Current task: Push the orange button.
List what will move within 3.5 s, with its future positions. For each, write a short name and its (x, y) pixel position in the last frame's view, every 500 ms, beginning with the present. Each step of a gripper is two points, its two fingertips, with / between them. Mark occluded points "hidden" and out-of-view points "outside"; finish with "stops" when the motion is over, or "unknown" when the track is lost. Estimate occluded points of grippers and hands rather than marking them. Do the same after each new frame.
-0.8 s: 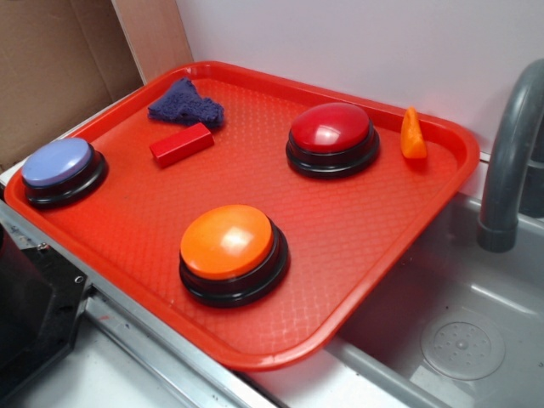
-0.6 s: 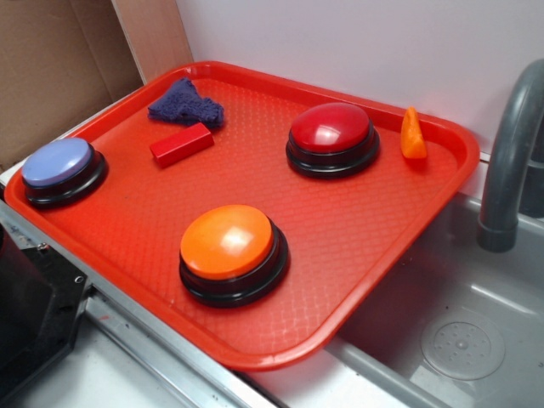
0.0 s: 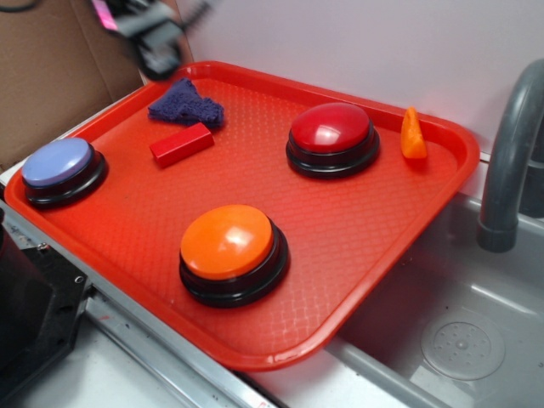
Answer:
robot's right gripper: (145, 53)/(175, 88) (183, 146)/(181, 209) (180, 147)/(178, 210) (204, 195)/(206, 254) (256, 213)/(259, 270) (220, 188)/(221, 241) (170, 161)/(171, 213) (141, 150)/(142, 199)

